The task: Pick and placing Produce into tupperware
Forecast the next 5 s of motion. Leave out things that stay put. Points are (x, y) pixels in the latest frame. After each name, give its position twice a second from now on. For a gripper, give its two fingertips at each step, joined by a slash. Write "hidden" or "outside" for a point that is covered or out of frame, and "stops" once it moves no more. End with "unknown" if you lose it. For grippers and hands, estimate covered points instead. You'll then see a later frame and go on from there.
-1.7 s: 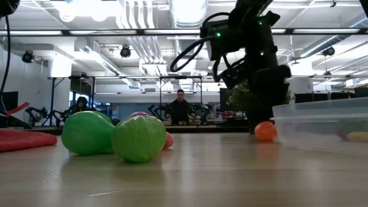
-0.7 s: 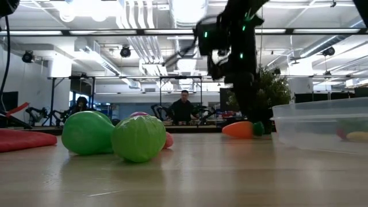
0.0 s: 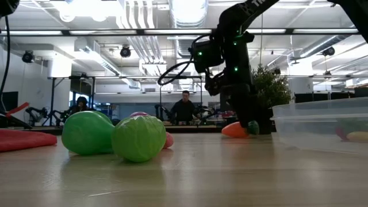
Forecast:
orange toy carrot: (240, 129) (247, 130) (248, 130) (246, 124) (280, 88) (339, 108) (344, 131) stops
robot's right gripper: (243, 128)/(247, 124) (241, 135)/(246, 131) (250, 137)/(254, 132) (253, 132)/(254, 131) (267, 93)/(270, 95) (334, 67)/(340, 72) (331, 100)/(337, 100) (268, 75)/(281, 84) (180, 98)/(198, 110) (168, 99)/(173, 104) (178, 101)/(175, 109)

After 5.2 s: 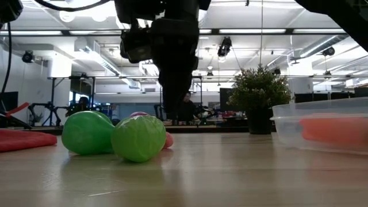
small pink toy produce: (162, 140) (162, 140) (162, 140) (162, 139) (169, 120) (213, 84) (291, 63) (311, 85) hidden hidden hidden
purple striped toy onion: (139, 131) (138, 131) (132, 133) stops
green pear-shaped toy produce: (90, 133) (89, 133) (82, 133) stops
robot's right gripper: (168, 114)/(170, 119) (164, 135)/(169, 136) (162, 144)/(168, 144) (161, 147)/(167, 147) (158, 143)/(161, 144) (207, 74)/(209, 77) (301, 61)/(303, 63) (314, 117)/(317, 118) (320, 127)/(328, 127) (251, 55)/(259, 73) (191, 94)/(202, 114)

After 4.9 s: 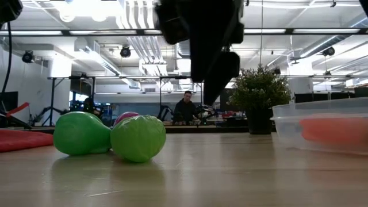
light green toy cabbage: (139, 139) (139, 139) (152, 138) (166, 137) (167, 137) (168, 137) (169, 136) (189, 115) (239, 69) (301, 51) (324, 93)
robot's right gripper: (198, 83)/(207, 104) (120, 94)/(163, 112) (124, 115)/(179, 125) (150, 137)/(202, 139) (142, 141)/(189, 143) (150, 153)/(194, 153) (149, 154)/(191, 155) (153, 141)/(186, 145) (230, 63)/(249, 68) (304, 62)/(321, 61) (321, 113)/(342, 109)

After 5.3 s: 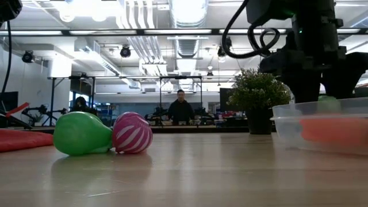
light green toy cabbage: (325, 111) (321, 117) (317, 123) (313, 128) stops
purple striped toy onion: (132, 133) (132, 133) (132, 133) (132, 133) (132, 133) (132, 133) (128, 133) (128, 118) (194, 21) (287, 0) (329, 58)
robot's right gripper: (311, 122)/(335, 120) (285, 98)/(314, 100) (193, 35)/(226, 55) (110, 76)/(156, 95) (116, 111)/(161, 123) (110, 129)/(159, 140) (98, 138)/(142, 150) (107, 123)/(142, 133) (168, 6)/(193, 24) outside (333, 73)/(357, 72)

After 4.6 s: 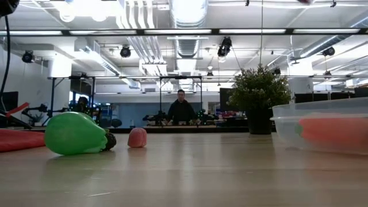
purple striped toy onion: (306, 0) (335, 72) (348, 109) (350, 116) stops
small pink toy produce: (137, 138) (137, 138) (137, 138) (137, 138) (137, 138) (137, 138) (138, 138) (139, 138) (140, 137) (192, 79) (243, 21)
robot's right gripper: outside (342, 91)/(365, 88) (346, 114)/outside (294, 80)/(330, 90) (168, 78)/(197, 92) (134, 119)/(162, 126) (128, 129)/(152, 133) (132, 137)/(152, 140) (132, 144)/(146, 146) (145, 128)/(153, 129) (223, 2)/(231, 10)

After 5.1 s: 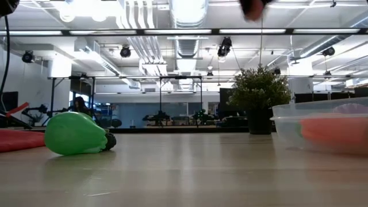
orange toy carrot: (342, 131) (342, 131) (342, 131) (327, 132) (321, 132) stops
purple striped toy onion: (351, 117) (351, 117) (351, 117) (336, 118) (329, 118) stops
small pink toy produce: (254, 9) (301, 86) (304, 109) (279, 131) (274, 131) stops
clear plastic tupperware: (329, 125) (329, 125) (329, 125) (319, 126) (314, 126) stops
robot's left gripper: outside outside outside outside outside outside outside outside (61, 70)/(50, 62) (82, 102)/(72, 98) (92, 118)/(85, 114)
robot's right gripper: (244, 13)/(252, 19) (292, 104)/(300, 104) (295, 118)/(304, 118) (266, 114)/(284, 114) (176, 42)/(197, 57) (93, 78)/(119, 92) (79, 103)/(104, 115) (89, 79)/(112, 92) (202, 16)/(221, 24) (241, 13)/(262, 20) (272, 21)/(293, 26)

